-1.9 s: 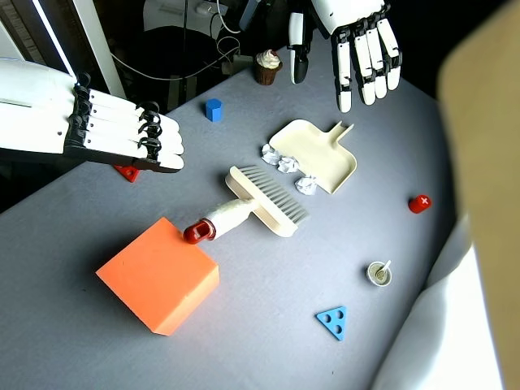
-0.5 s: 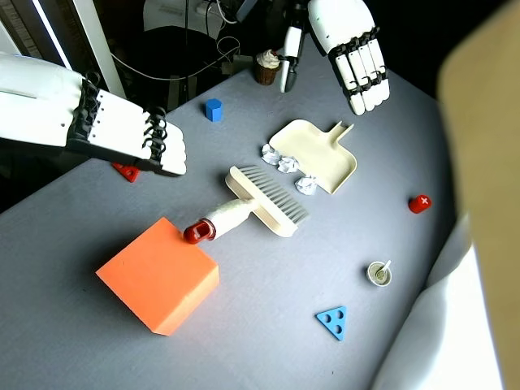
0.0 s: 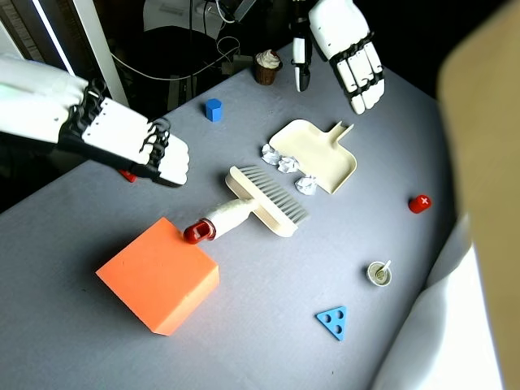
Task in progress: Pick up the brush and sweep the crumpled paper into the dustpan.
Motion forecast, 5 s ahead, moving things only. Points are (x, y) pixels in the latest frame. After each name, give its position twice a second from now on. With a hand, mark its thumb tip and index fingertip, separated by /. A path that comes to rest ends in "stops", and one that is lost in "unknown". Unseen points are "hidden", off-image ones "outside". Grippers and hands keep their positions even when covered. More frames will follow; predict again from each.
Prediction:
cream dustpan: (315, 154) (315, 154) (315, 154) (315, 154) (315, 154) (315, 154) (312, 153) (305, 149) (311, 152) (317, 153) (316, 155)
left robot hand: (114, 150)/(185, 148) (114, 150)/(186, 148) (106, 158)/(176, 165) (102, 152)/(170, 167) (102, 156)/(164, 185) (106, 154)/(167, 200) (112, 149)/(174, 209) (109, 156)/(173, 210) (117, 183)/(200, 182) (146, 172)/(228, 143) (177, 176)/(249, 149)
right robot hand: (301, 89)/(359, 111) (297, 105)/(342, 130) (304, 112)/(345, 136) (311, 113)/(349, 138) (311, 117)/(347, 142) (313, 122)/(343, 142) (316, 125)/(338, 140) (318, 126)/(334, 138) (327, 128)/(342, 141) (334, 127)/(348, 139) (333, 129)/(348, 141)

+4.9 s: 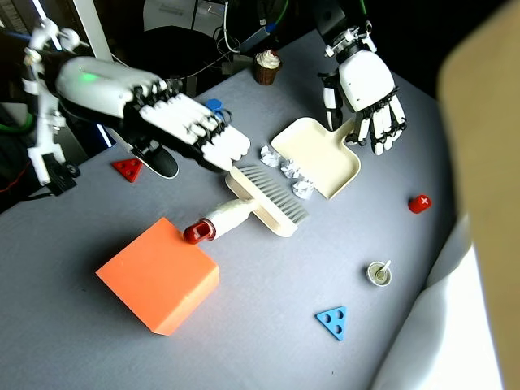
cream brush with red-tipped handle: (252, 206) (252, 206) (252, 206) (252, 206) (250, 206) (248, 206) (245, 207) (241, 199) (236, 190) (239, 173) (243, 157)
cream dustpan: (318, 154) (311, 157) (310, 156) (308, 156) stops
left robot hand: (172, 173)/(246, 143) (194, 189)/(262, 172) (204, 196)/(273, 184) (214, 204)/(284, 196) (219, 211)/(281, 210) (221, 220)/(268, 225) (223, 228)/(256, 241) (223, 228)/(254, 229) (223, 226)/(254, 210) (231, 216)/(250, 193) (237, 204)/(244, 179)
right robot hand: (335, 128)/(349, 141) (327, 130)/(344, 141) (325, 130)/(342, 141) (323, 130)/(340, 141) (323, 130)/(339, 141) stops

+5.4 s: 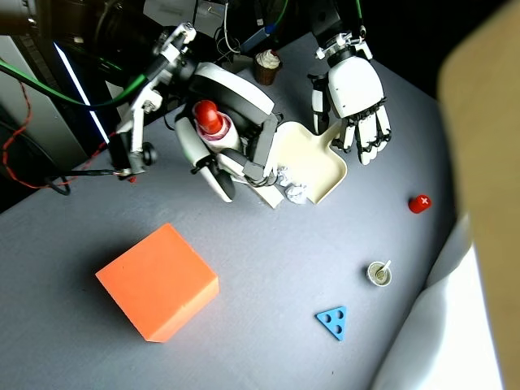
cream brush with red-tipped handle: (238, 157) (264, 156) (285, 149) (288, 141) (279, 136) (278, 156) (283, 160) (287, 150) (290, 138) (280, 152) (257, 157)
crumpled paper ball: (283, 176) hidden hidden hidden (297, 163) hidden hidden hidden hidden hidden (297, 146)
crumpled paper ball: (297, 193) hidden (328, 166) (323, 168) (315, 172) (315, 172) (314, 171) hidden hidden hidden (312, 162)
left robot hand: (230, 198)/(237, 175) (260, 192)/(264, 172) (282, 180)/(284, 159) (289, 172)/(289, 149) (285, 169)/(283, 146) (279, 189)/(280, 167) (283, 193)/(285, 172) (288, 182)/(289, 161) (292, 167)/(292, 147) (283, 188)/(282, 166) (260, 202)/(257, 177)

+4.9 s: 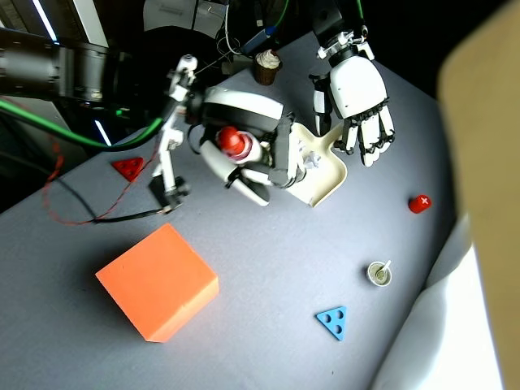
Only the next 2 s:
cream brush with red-tipped handle: (262, 158) (235, 155) (214, 150) (177, 184) (168, 223)
crumpled paper ball: (312, 161) (310, 164) (307, 171) stops
left robot hand: (266, 203)/(264, 179) (233, 197)/(230, 171) (214, 193)/(219, 169) (161, 192)/(249, 184) (147, 158)/(268, 145)
right robot hand: (323, 134)/(338, 146) (325, 134)/(341, 146) (314, 134)/(359, 170) (327, 124)/(373, 155) (324, 114)/(371, 146)

